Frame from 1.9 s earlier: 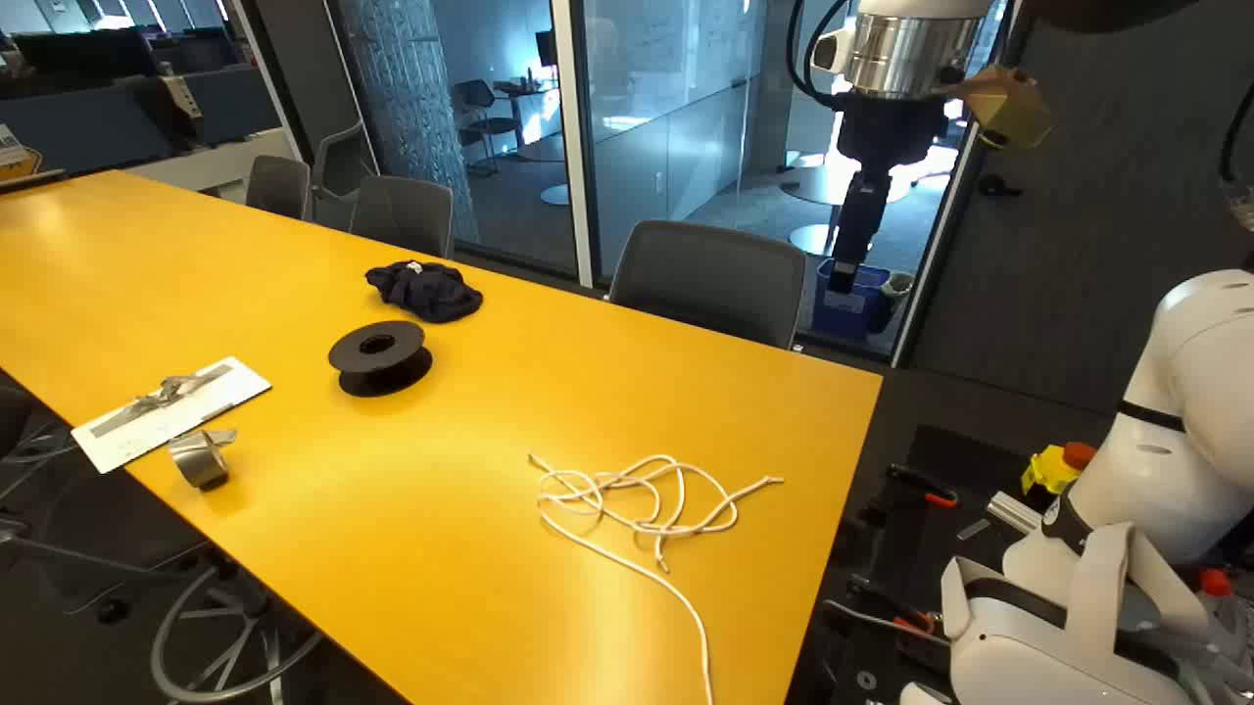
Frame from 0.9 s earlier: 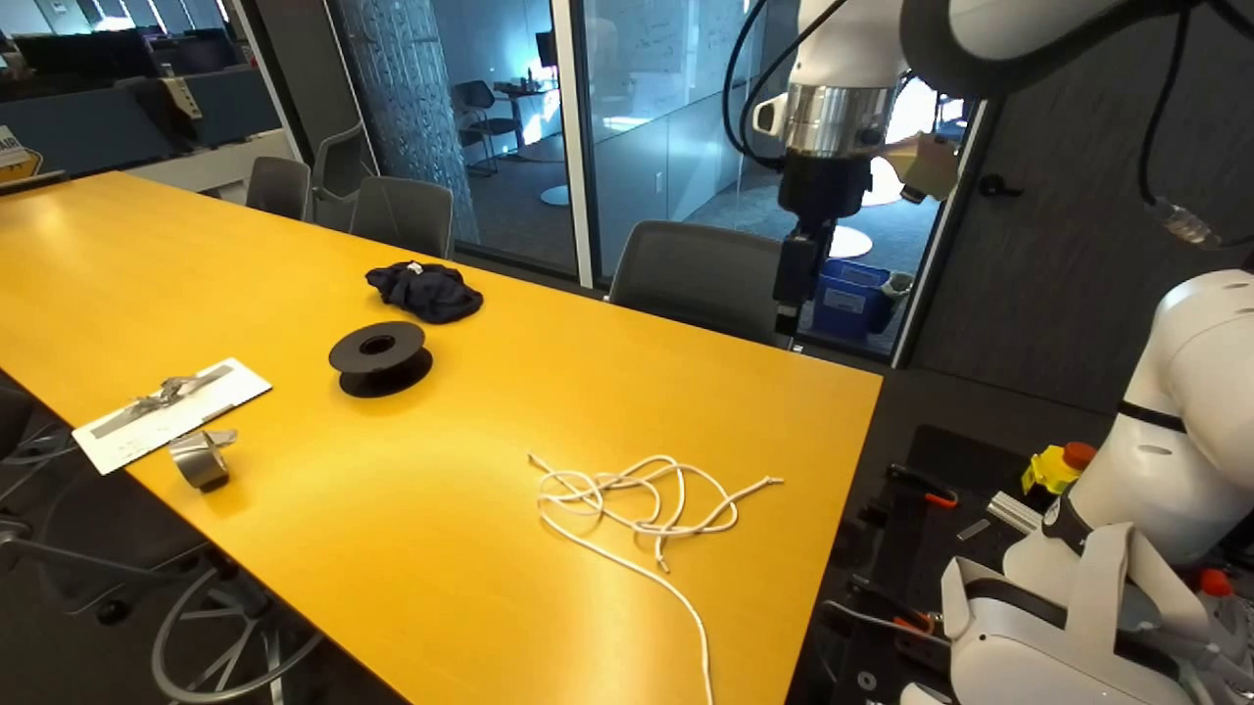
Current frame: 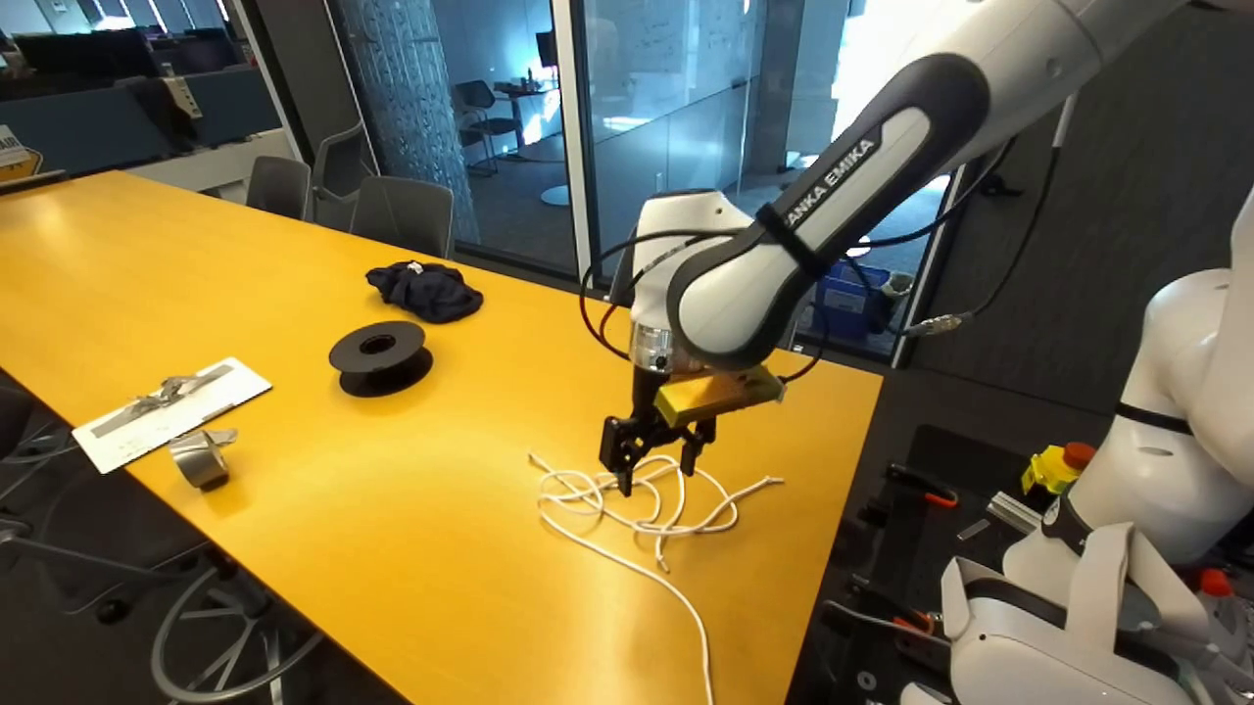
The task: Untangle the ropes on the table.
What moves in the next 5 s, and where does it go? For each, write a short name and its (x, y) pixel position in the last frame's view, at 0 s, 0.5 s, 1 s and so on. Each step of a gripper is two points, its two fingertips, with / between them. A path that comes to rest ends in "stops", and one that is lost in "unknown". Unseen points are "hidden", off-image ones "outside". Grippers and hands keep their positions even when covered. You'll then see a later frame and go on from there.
white rope: (627, 548) (627, 548) (627, 548) (627, 548) (627, 548) (627, 548) (629, 549) (634, 550) (635, 544) (627, 511) (592, 407)
gripper: (684, 471)/(628, 491) (660, 507)/(598, 514) (656, 499)/(598, 498) (651, 505)/(595, 502) (645, 503)/(591, 500) (645, 506)/(592, 504) (636, 506)/(599, 505) (618, 505)/(611, 505) (614, 489)/(612, 489) (598, 393)/(595, 393) (569, 250)/(566, 250)

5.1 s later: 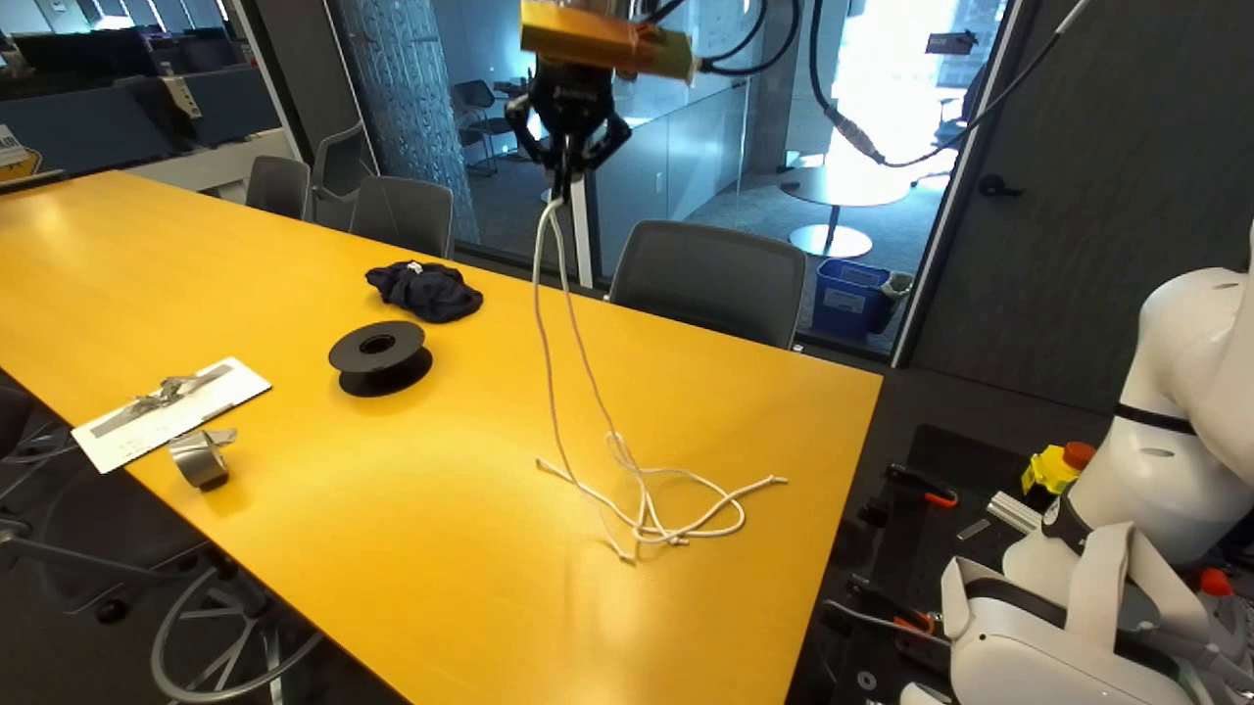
white rope: (582, 378) (558, 259) (579, 220) (651, 232) (716, 246) (777, 267) (802, 256) (814, 273) (825, 291) (779, 331) (746, 356)
gripper: (562, 203)/(559, 203) (555, 35)/(551, 33) (579, 3)/(576, 1) (656, 19)/(652, 18) (749, 54)/(746, 54) (816, 80)/(813, 80) (864, 44)/(860, 44) (903, 32)/(900, 33) (881, 96)/(878, 97) (796, 176)/(793, 176) (744, 207)/(742, 208)

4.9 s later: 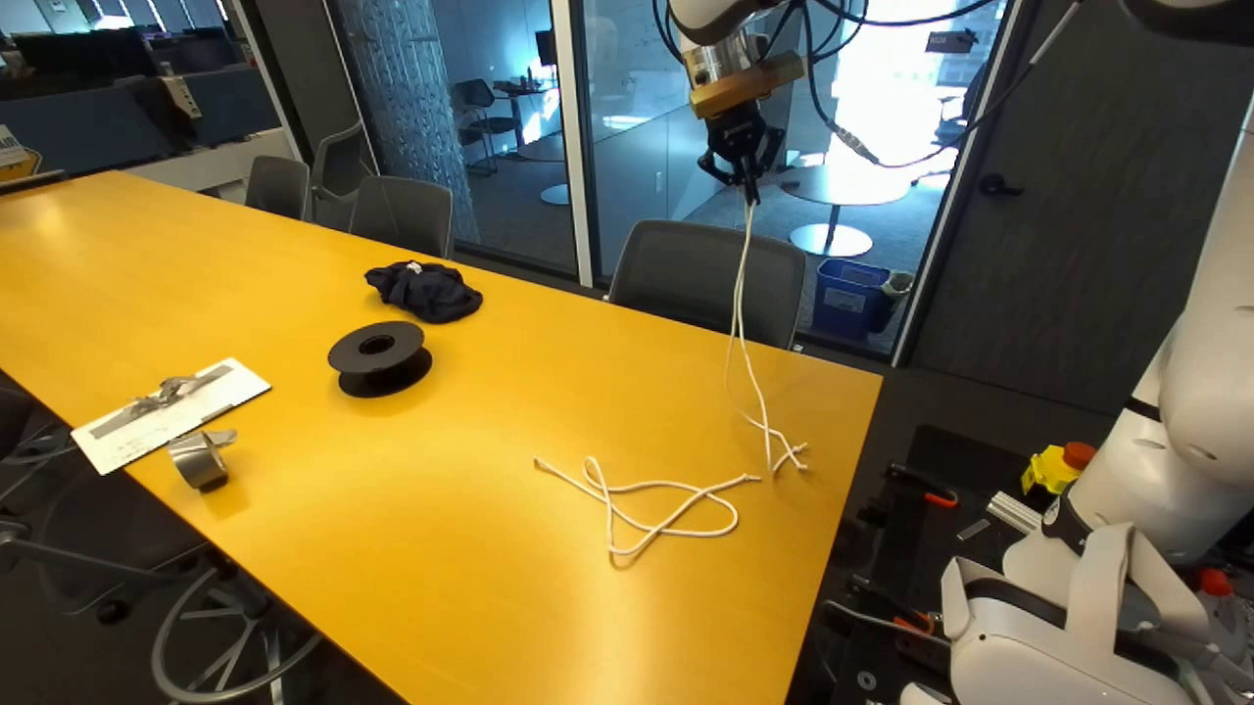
white rope: (752, 352) (727, 367) (712, 379) (706, 386) (698, 394) stops
gripper: (756, 202)/(754, 203) (714, 230)/(712, 231) (687, 267)/(685, 268) (677, 284)/(676, 285) (675, 279)/(656, 288) (666, 268)/(625, 283) (671, 294)/(628, 311) (691, 329)/(650, 345) (700, 350)/(660, 357) (716, 352)/(673, 360) (726, 376)/(683, 382)

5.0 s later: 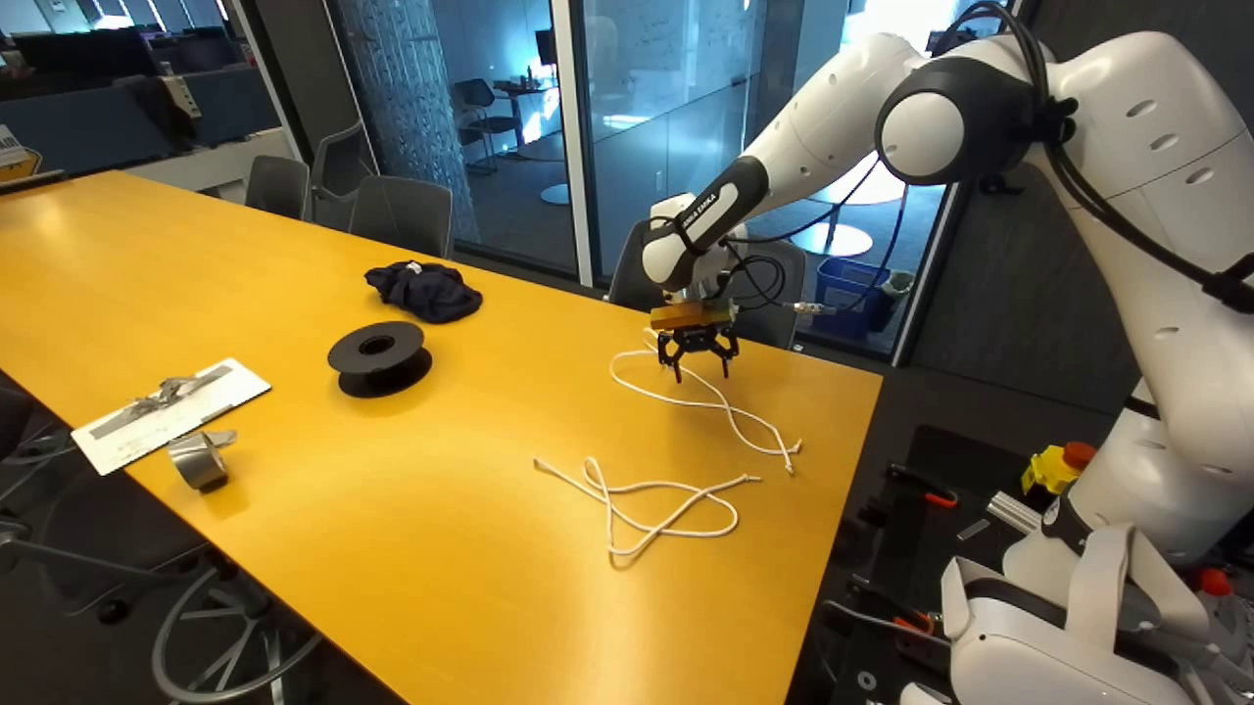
gripper: (726, 376)/(683, 382) (707, 374)/(665, 371) (691, 363)/(653, 354) (665, 342)/(628, 328) (643, 340)/(606, 326) (663, 347)/(622, 340) (699, 360)/(654, 361) (739, 385)/(695, 394) (751, 408)/(713, 423) (749, 420)/(712, 435) (744, 428)/(706, 443)

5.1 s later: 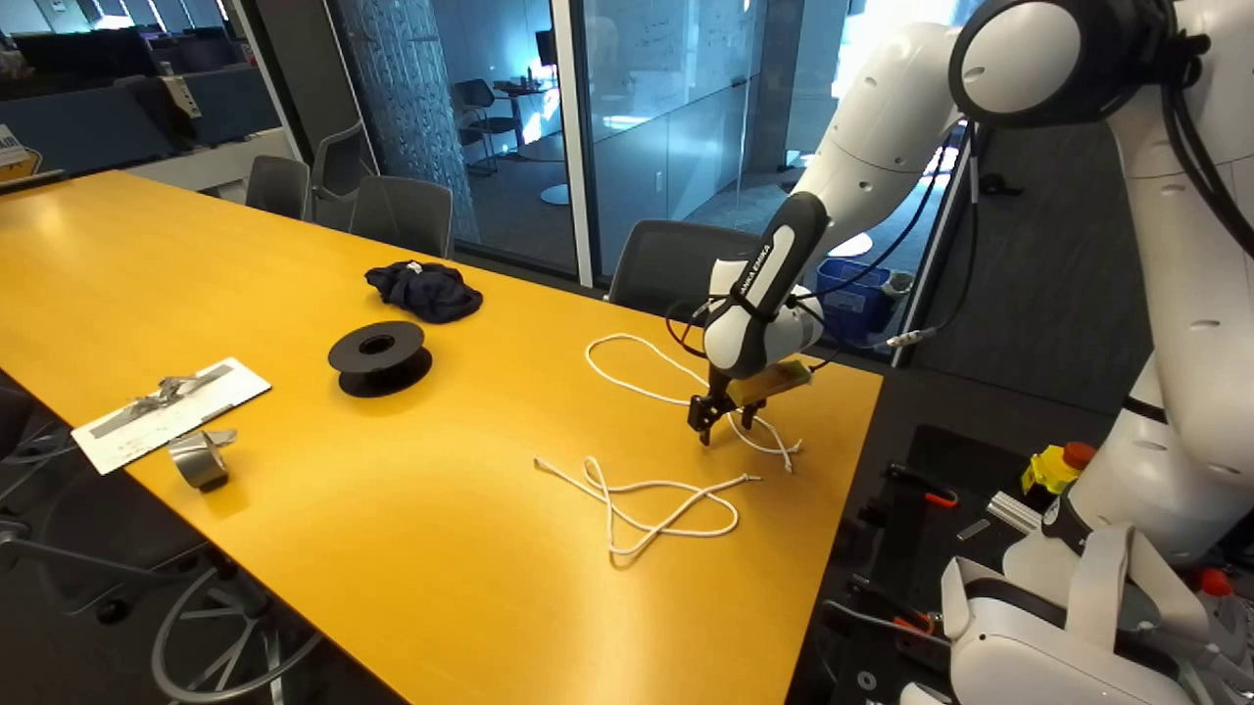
white rope: (688, 392) (688, 392) (688, 392) (688, 392) (685, 393) (688, 384) (703, 382) (714, 389) stops
gripper: (744, 428)/(706, 444) (742, 428)/(704, 443) (732, 433)/(713, 440) (725, 434)/(723, 435) (720, 419)/(718, 420) (725, 347)/(724, 348) (775, 323)/(773, 323) (808, 365)/(806, 366) (805, 378)/(803, 379) (789, 376)/(787, 377) (795, 381)/(788, 385)

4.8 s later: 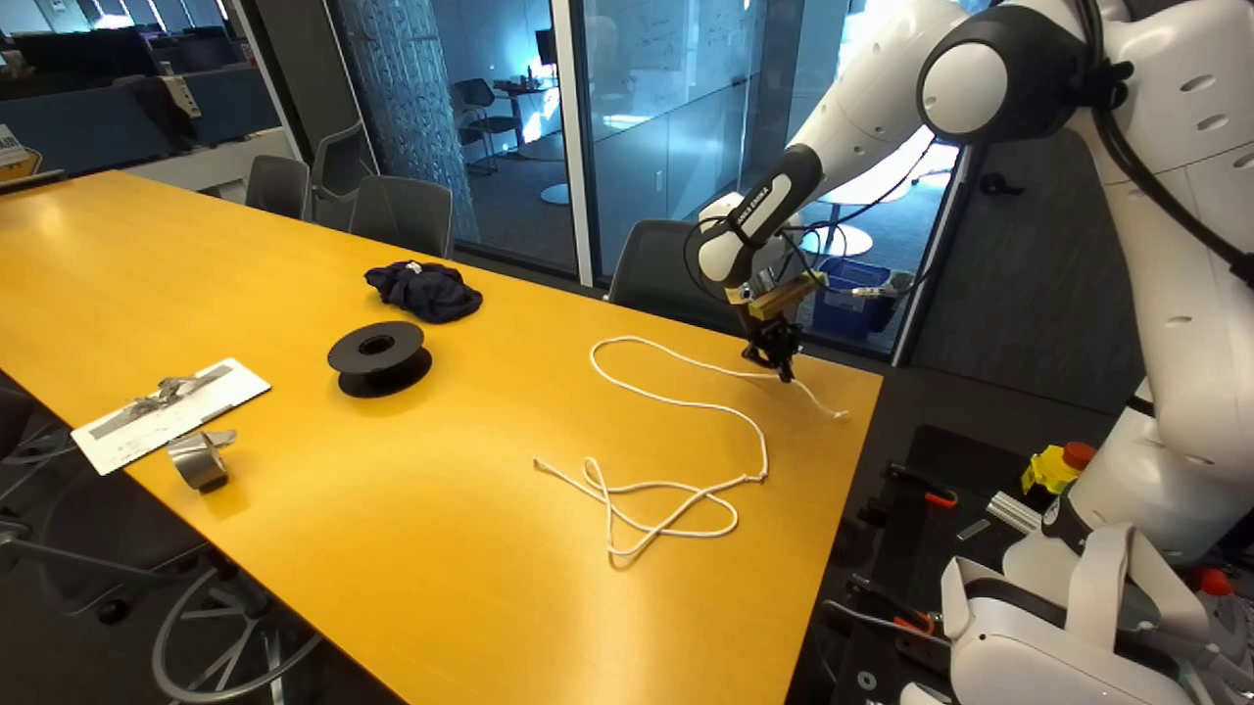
gripper: (790, 380)/(789, 381) (798, 374)/(779, 386) (764, 359)/(731, 384) (719, 389)/(690, 420) (675, 437)/(650, 473) (649, 487)/(631, 530) (636, 522)/(624, 570) (620, 522)/(606, 569) (620, 526)/(606, 573) (621, 529)/(607, 574) (620, 547)/(614, 566)

